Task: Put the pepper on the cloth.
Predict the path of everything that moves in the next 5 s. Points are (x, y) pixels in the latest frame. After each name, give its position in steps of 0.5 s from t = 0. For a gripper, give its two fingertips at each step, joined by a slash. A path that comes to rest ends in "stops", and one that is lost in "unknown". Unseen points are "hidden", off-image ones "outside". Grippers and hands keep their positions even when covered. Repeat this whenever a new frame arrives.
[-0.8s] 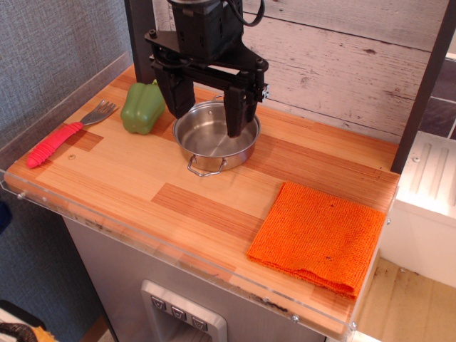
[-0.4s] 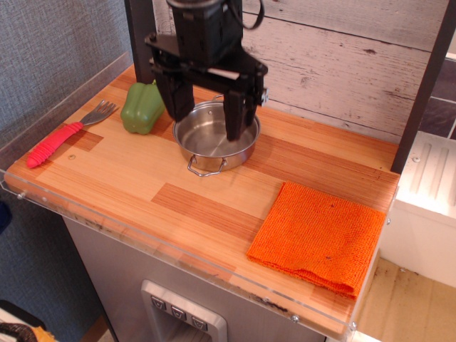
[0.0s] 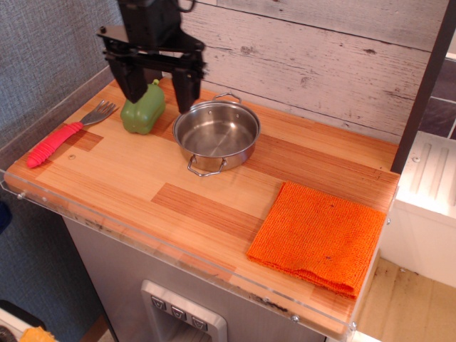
green bell pepper: (143, 108) (143, 108) (141, 108) (139, 112) (150, 91) (242, 122) (351, 201) (390, 232) (366, 222) (335, 224) (321, 234)
black robot gripper: (135, 101)/(184, 112) (106, 114)/(151, 121) (103, 127)/(147, 133) (111, 133)/(151, 138) (128, 115)/(170, 120) (216, 149)/(265, 158) (316, 231)/(375, 246) (351, 263)/(415, 280) (328, 254)/(391, 268) (297, 249)/(362, 260) (280, 242)/(348, 253)

